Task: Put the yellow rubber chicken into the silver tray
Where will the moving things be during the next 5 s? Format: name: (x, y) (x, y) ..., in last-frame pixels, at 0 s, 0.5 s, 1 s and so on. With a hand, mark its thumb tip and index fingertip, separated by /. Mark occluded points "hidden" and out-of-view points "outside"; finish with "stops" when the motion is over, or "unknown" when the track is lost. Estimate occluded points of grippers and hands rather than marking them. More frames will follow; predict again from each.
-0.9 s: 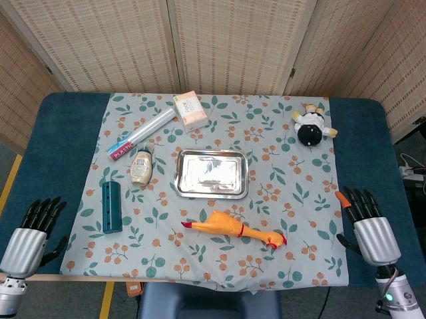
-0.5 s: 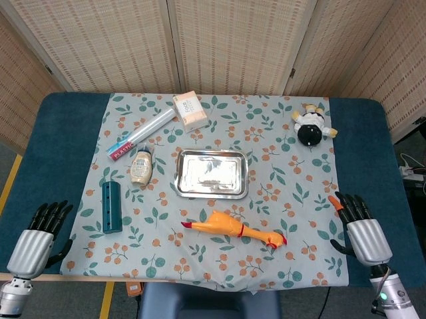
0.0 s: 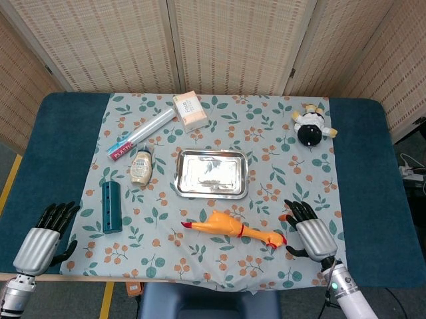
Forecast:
yellow rubber chicken: (232, 228) (232, 228) (230, 230) (225, 223) (214, 217) (198, 213) (197, 206) (191, 205) stops
left robot hand: (75, 241)/(79, 207) (72, 243)/(76, 208) (72, 242)/(75, 207) (90, 247)/(101, 216) (144, 247)/(154, 209) (167, 233)/(174, 194) (180, 225)/(184, 188) (177, 217)/(180, 179) (178, 215)/(181, 177) (176, 213)/(182, 187) (175, 212)/(182, 189)
right robot hand: (287, 247)/(280, 218) (253, 246)/(247, 223) (254, 239)/(251, 220) (251, 231)/(248, 214) (240, 224)/(238, 207) (223, 219)/(221, 201) (217, 215)/(214, 199) (211, 215)/(210, 199) (207, 219)/(204, 201) (207, 217)/(206, 200) (208, 216)/(208, 200)

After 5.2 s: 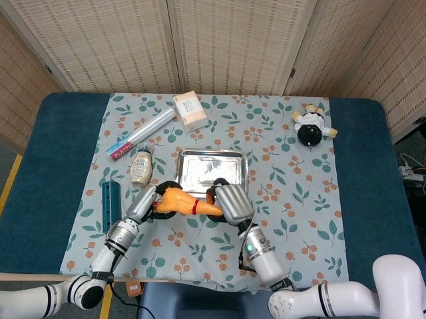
yellow rubber chicken: (191, 205) (192, 205) (192, 205) (192, 205) (193, 207) (200, 203) (211, 187) (214, 176) (210, 171) (216, 171) (224, 162)
left robot hand: (175, 212)/(182, 188) (181, 217)/(182, 177) (178, 212)/(184, 186) (178, 211)/(184, 191) (179, 220)/(185, 191) (168, 216)/(172, 177) (139, 195)/(138, 155) (124, 191)/(122, 152) (126, 193)/(125, 155) stops
right robot hand: (209, 215)/(209, 199) (211, 215)/(210, 199) (210, 215)/(210, 199) (211, 215)/(210, 199) (213, 215)/(212, 198) (221, 211)/(221, 194) (233, 198)/(235, 182) (235, 188)/(237, 172) (228, 183)/(231, 167) (233, 186)/(232, 159) (234, 181)/(231, 147)

